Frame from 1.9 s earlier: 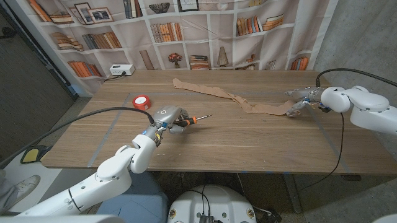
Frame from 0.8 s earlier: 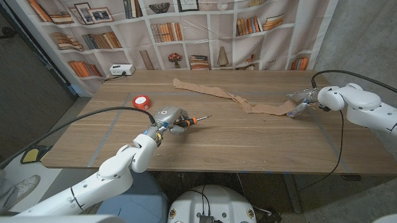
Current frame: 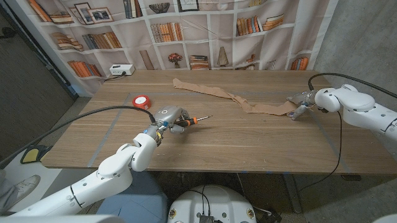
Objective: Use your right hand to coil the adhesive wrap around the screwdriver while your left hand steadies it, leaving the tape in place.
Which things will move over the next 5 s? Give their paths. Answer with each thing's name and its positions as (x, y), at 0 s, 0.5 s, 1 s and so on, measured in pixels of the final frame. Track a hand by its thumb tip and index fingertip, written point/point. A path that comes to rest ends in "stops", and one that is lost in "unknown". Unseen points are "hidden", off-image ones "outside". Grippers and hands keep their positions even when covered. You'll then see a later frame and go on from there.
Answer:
orange and black screwdriver: (190, 121) (190, 122) (190, 122) (190, 122) (189, 119) (187, 116) (186, 113) (186, 110) (186, 108) (187, 108) (191, 107)
tan adhesive wrap: (238, 100) (238, 100) (238, 100) (238, 100) (238, 100) (238, 100) (237, 100) (235, 99) (233, 99) (231, 100) (229, 101)
left robot hand: (185, 129)/(189, 118) (185, 129)/(189, 118) (185, 129)/(189, 118) (185, 129)/(189, 118) (184, 127)/(187, 115) (182, 125)/(185, 113) (181, 122)/(184, 109) (182, 118)/(184, 106) (182, 116)/(184, 104) (183, 116)/(185, 104) (186, 115)/(189, 103)
right robot hand: (292, 118)/(287, 98) (290, 117)/(287, 100) (289, 117)/(286, 101) (288, 112)/(285, 96) (285, 112)/(282, 94) (283, 112)/(280, 93) (279, 112)/(275, 93) (272, 113)/(267, 93) (265, 116)/(260, 95) (259, 120)/(252, 99) (252, 124)/(243, 103)

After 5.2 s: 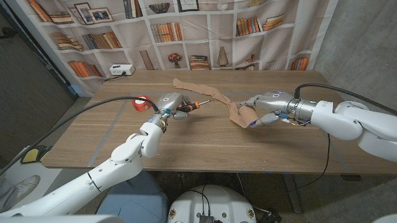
orange and black screwdriver: (192, 107) (196, 106) (200, 107) (203, 107) (208, 107) (211, 109) (213, 110) (215, 112) (216, 114) stops
tan adhesive wrap: (227, 102) (224, 103) (220, 103) (218, 103) (216, 102) (214, 99) (213, 97) stops
left robot hand: (188, 115)/(190, 103) (192, 114)/(195, 102) (196, 114)/(198, 102) (199, 115)/(203, 102) (202, 115)/(207, 102) (205, 116)/(210, 104) (207, 118)/(211, 106) (208, 120)/(213, 108) (210, 122)/(214, 109) stops
right robot hand: (249, 125)/(239, 104) (244, 125)/(234, 104) (239, 125)/(228, 104) (235, 125)/(223, 102) (232, 121)/(218, 98) (227, 115)/(214, 91) (223, 105)/(213, 81) (221, 95)/(213, 71) (218, 86)/(213, 63) (218, 82)/(214, 61) (219, 85)/(215, 64)

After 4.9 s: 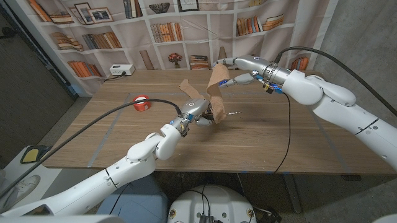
orange and black screwdriver: (218, 115) (218, 115) (216, 115) (217, 113) (218, 111) (219, 108) (218, 105) (216, 102) (213, 99) (210, 95) (208, 94)
tan adhesive wrap: (212, 95) (215, 95) (217, 96) (218, 99) (220, 101) stops
left robot hand: (212, 123)/(215, 110) (212, 123)/(215, 109) (209, 123)/(213, 109) (211, 122)/(214, 107) (213, 120)/(216, 105) (214, 116)/(216, 101) (214, 112)/(216, 98) (211, 110)/(211, 95) (208, 108)/(209, 93) (205, 105)/(206, 90) (204, 103)/(205, 90)
right robot hand: (218, 85)/(214, 63) (223, 85)/(219, 66) (227, 88)/(226, 70) (231, 94)/(229, 77) (234, 100)/(232, 84) (237, 106)/(236, 90) (239, 111)/(236, 96) (239, 115)/(237, 99) (239, 118)/(238, 101) (240, 121)/(239, 103) (240, 124)/(238, 104)

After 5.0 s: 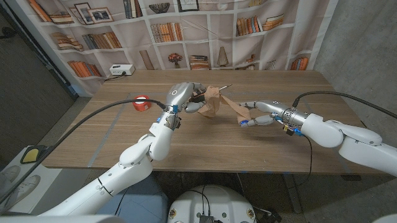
orange and black screwdriver: (208, 94) (204, 92) (203, 92) (202, 92) (205, 95) (205, 96) (205, 97) (206, 99) (208, 103) (210, 107) (213, 109)
left robot hand: (204, 103)/(205, 90) (200, 101)/(201, 87) (199, 101)/(200, 88) (198, 101)/(200, 88) (200, 103)/(201, 90) (200, 104)/(201, 92) (200, 105)/(202, 92) (202, 108)/(203, 94) (203, 111)/(206, 98) (204, 114)/(208, 100) (206, 117)/(211, 104)
right robot hand: (240, 124)/(238, 104) (235, 126)/(234, 107) (232, 126)/(232, 105) (230, 125)/(230, 103) (226, 123)/(225, 100) (225, 120)/(222, 96) (222, 118)/(220, 94) (219, 116)/(216, 92) (215, 115)/(213, 90) (215, 111)/(212, 87) (217, 107)/(214, 83)

